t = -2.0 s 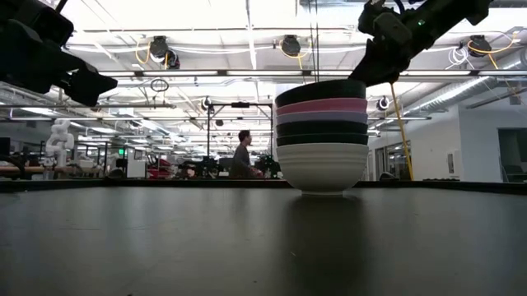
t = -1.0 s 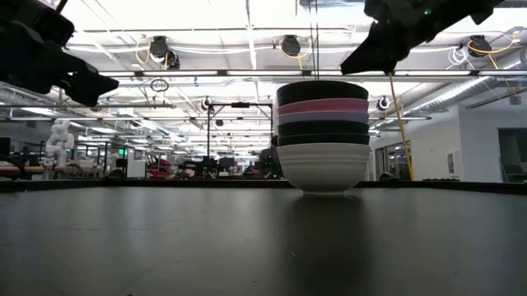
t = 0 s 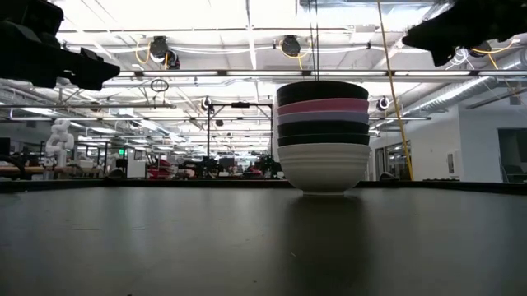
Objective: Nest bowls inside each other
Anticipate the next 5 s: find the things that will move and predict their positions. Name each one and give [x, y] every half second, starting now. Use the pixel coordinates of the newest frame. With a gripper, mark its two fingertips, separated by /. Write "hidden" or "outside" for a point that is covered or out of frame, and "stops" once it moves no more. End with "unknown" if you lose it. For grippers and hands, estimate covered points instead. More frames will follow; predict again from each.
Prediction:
left gripper: [119, 70]/[118, 67] [119, 72]/[118, 69] [119, 73]/[118, 70] [127, 77]/[126, 75] [133, 89]/[132, 86] [136, 96]/[134, 93] [137, 101]/[136, 98] [137, 101]/[135, 98] [140, 98]/[139, 96] [143, 83]/[127, 71] [140, 80]/[117, 64]
right gripper: [403, 40]/[408, 32] [414, 46]/[421, 37] [419, 56]/[424, 52] [406, 62]/[410, 58] [398, 71]/[404, 64] [400, 74]/[408, 66] [404, 75]/[413, 67] [407, 74]/[417, 66] [409, 72]/[420, 64] [411, 65]/[423, 57] [412, 69]/[425, 61]

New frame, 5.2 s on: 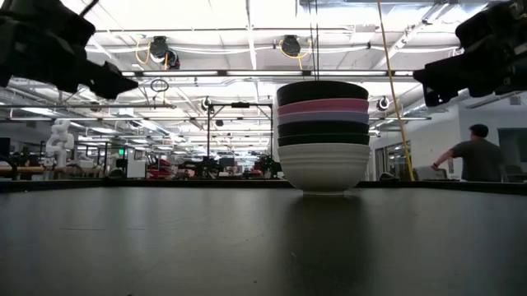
left gripper: [137, 85]/[116, 70] [131, 78]/[118, 69] [126, 74]/[120, 70] [127, 80]/[121, 77] [128, 87]/[123, 83] [128, 95]/[117, 86] [127, 99]/[110, 85] [121, 90]/[101, 76] [114, 80]/[93, 68] [115, 86]/[112, 78] [116, 84]/[113, 78]
right gripper: [413, 74]/[425, 66] [413, 74]/[425, 66] [413, 76]/[426, 67] [413, 84]/[425, 76] [412, 92]/[424, 84] [412, 80]/[423, 72] [412, 67]/[423, 60] [416, 72]/[423, 65] [420, 77]/[424, 70] [420, 78]/[424, 69] [420, 78]/[423, 65]

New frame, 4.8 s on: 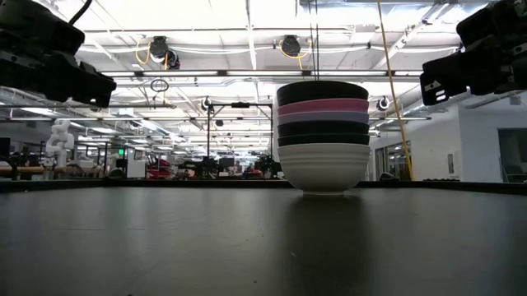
left gripper: [116, 86]/[112, 78] [116, 81]/[114, 77] [120, 86]/[105, 75] [124, 90]/[99, 73] stops

